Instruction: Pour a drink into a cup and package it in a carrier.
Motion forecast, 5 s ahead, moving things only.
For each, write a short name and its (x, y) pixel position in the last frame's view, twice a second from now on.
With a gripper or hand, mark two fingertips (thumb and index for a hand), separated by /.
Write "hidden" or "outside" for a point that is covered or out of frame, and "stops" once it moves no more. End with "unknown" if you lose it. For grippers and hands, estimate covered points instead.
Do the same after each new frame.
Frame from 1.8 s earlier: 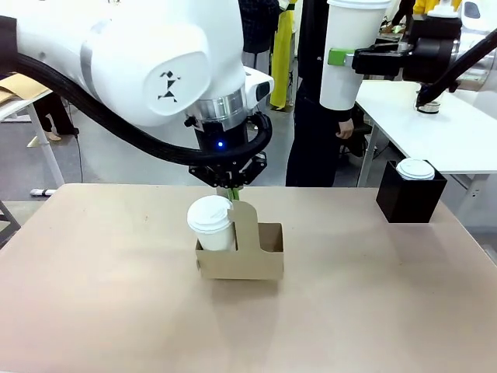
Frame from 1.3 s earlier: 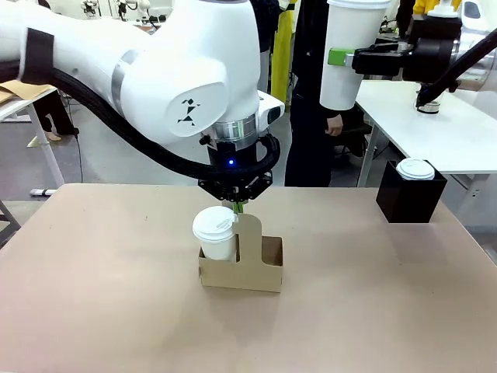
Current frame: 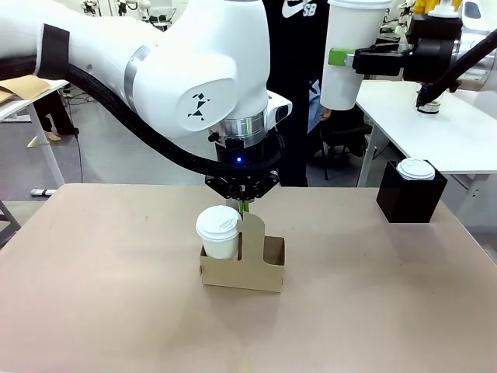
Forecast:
white lidded paper cup: (349, 48) (349, 48) (349, 48) (349, 48) (341, 70) (326, 107) (312, 143) (295, 171) (280, 192) (273, 205) (275, 213)
hand on the left: outside outside outside outside outside outside (221, 154)/(220, 159) (221, 167)/(220, 172) (216, 181)/(214, 185) (209, 186)/(205, 190) (209, 185)/(205, 190)
hand on the right: (320, 120)/(324, 120) (296, 120)/(298, 124) (292, 128)/(294, 131) (300, 135)/(301, 139) outside outside outside outside (310, 174)/(312, 178) (300, 182)/(304, 187) (301, 183)/(305, 187)
robot's left gripper: (254, 212)/(253, 212) (254, 212)/(253, 212) (263, 212)/(244, 211) (269, 202)/(245, 201) (245, 143)/(202, 143) (159, 146)/(130, 135) (148, 153)/(122, 140) (132, 166)/(111, 154) (126, 173)/(107, 160) stops
robot's right gripper: (334, 46)/(329, 54) (334, 46)/(329, 54) (334, 46)/(329, 54) (334, 46)/(329, 54) (327, 58)/(324, 66) (298, 125)/(302, 140) (290, 148)/(294, 165) (279, 166)/(285, 183) (261, 188)/(269, 207) (249, 202)/(257, 221) (251, 210)/(261, 227)

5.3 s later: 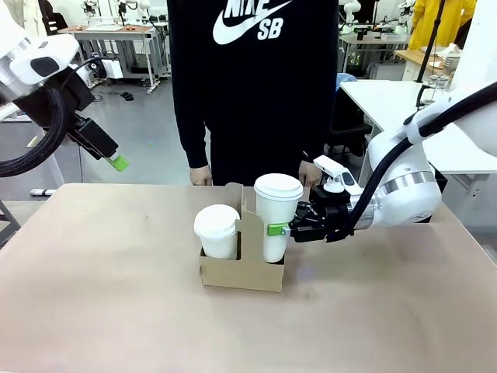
white lidded paper cup: (276, 218) (273, 229) (271, 240) (272, 245) (273, 244) (273, 245) (273, 245) (273, 245) (273, 245) (273, 245) (272, 240)
hand on the left: (210, 185)/(206, 190) (219, 185)/(215, 189) (229, 184)/(224, 188) (231, 184)/(226, 188) (231, 184)/(226, 188) (231, 184)/(226, 188) (231, 184)/(226, 188) (231, 184)/(226, 188) (237, 179)/(232, 184) (257, 179)/(248, 185) (258, 201)/(241, 206)
hand on the right: (301, 183)/(306, 187) (310, 183)/(315, 187) (319, 183)/(323, 187) (319, 184)/(324, 188) (320, 184)/(324, 188) (319, 185)/(324, 188) (319, 185)/(323, 188) (318, 185)/(323, 188) (318, 185)/(323, 188) (318, 184)/(320, 187) (316, 178)/(314, 182)
robot's right gripper: (256, 214)/(268, 231) (252, 229)/(266, 247) (251, 240)/(268, 260) (255, 233)/(273, 258) (271, 229)/(287, 253) (299, 209)/(312, 233) (369, 186)/(362, 205) (419, 176)/(400, 190) stops

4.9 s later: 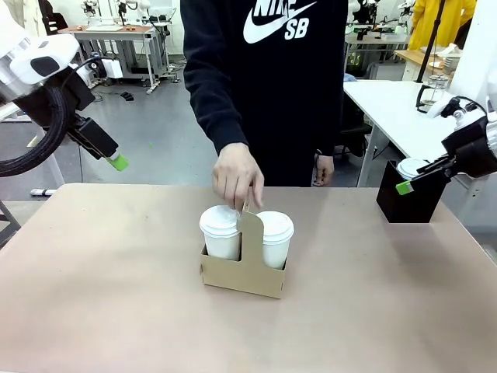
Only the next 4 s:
brown cardboard cup carrier: (243, 249) (245, 225) (286, 180) (336, 129) (379, 110) (420, 103) (433, 101) (438, 100) (442, 100)
white lidded paper cup: (223, 239) (224, 217) (271, 174) (331, 127) (384, 106) (412, 101) (423, 99) (431, 99) (435, 99)
white lidded paper cup: (273, 245) (271, 219) (302, 172) (342, 120) (383, 101) hidden hidden hidden hidden
hand on the left: (259, 207)/(240, 211) (254, 180)/(246, 185) (294, 138)/(290, 143) (346, 93)/(343, 98) (391, 78)/(386, 81) (440, 72)/(436, 76) outside outside outside
hand on the right: (318, 181)/(317, 186) (305, 166)/(304, 170) outside outside outside outside outside outside (367, 137)/(374, 138)

